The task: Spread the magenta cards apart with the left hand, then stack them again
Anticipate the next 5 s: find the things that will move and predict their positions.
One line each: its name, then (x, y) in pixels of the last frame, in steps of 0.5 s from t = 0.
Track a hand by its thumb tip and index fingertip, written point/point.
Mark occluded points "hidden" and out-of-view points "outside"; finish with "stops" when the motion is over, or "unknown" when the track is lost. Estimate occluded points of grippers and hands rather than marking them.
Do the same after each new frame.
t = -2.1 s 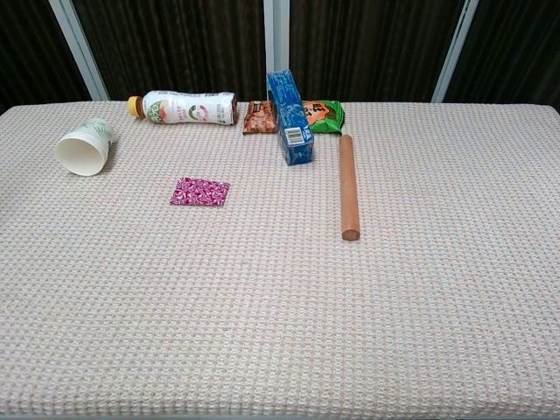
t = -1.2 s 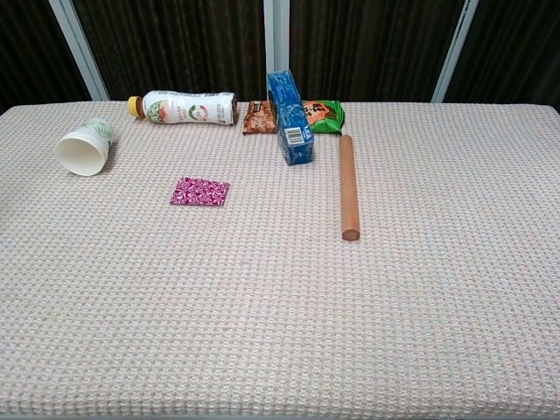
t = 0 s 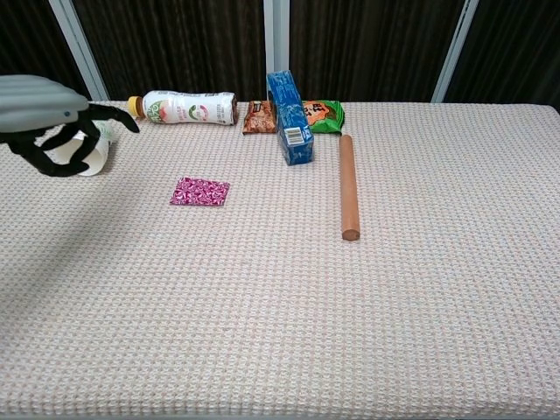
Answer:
magenta patterned card: (200, 192) (200, 192) (200, 193) (199, 205) (198, 228) (199, 233) stops
magenta patterned card: (200, 192) (200, 192) (200, 192) (200, 196) (200, 201) (199, 201) (186, 200) (159, 199) (139, 198) stops
left robot hand: (87, 166)/(137, 131) (142, 187)/(182, 171) (161, 197)/(196, 183) (161, 212)/(197, 200) (159, 224)/(199, 213) (171, 214)/(208, 200) (167, 214)/(202, 200) (141, 214)/(176, 200) (126, 205)/(159, 191) (141, 191)/(171, 169) (179, 202)/(203, 170)

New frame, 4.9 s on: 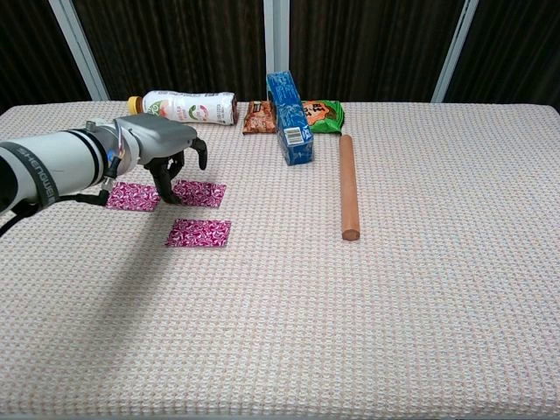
magenta patterned card: (197, 193) (197, 193) (197, 193) (199, 192) (199, 194) (188, 219) (183, 227) (190, 230) (193, 231) stops
left robot hand: (178, 201)/(203, 169) (180, 206)/(200, 175) (185, 209)/(204, 180) (186, 205)/(203, 178) (185, 208)/(201, 182) (172, 234)/(190, 206) (169, 242)/(185, 213) (177, 247)/(193, 216) (180, 251)/(195, 218) (176, 245)/(193, 211) (153, 207)/(172, 171)

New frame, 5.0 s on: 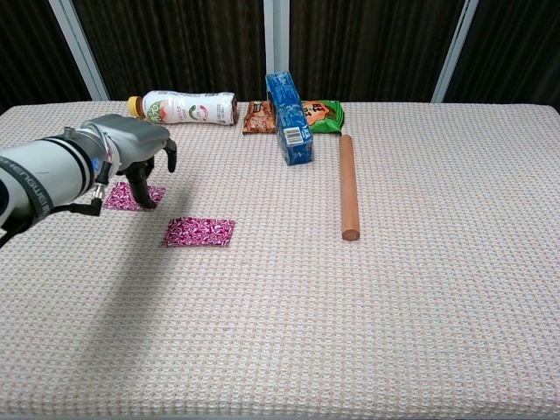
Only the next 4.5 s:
magenta patterned card: (135, 197) (135, 197) (135, 197) (139, 196) (167, 205) (194, 221) (194, 227) (195, 230) stops
left robot hand: (153, 207)/(172, 171) (123, 213)/(143, 180) (125, 215)/(143, 184) (130, 213)/(146, 184) (158, 221)/(174, 192) (184, 238)/(200, 208) (184, 244)/(198, 213) (189, 248)/(202, 216) (191, 212)/(209, 168) (104, 153)/(125, 93)

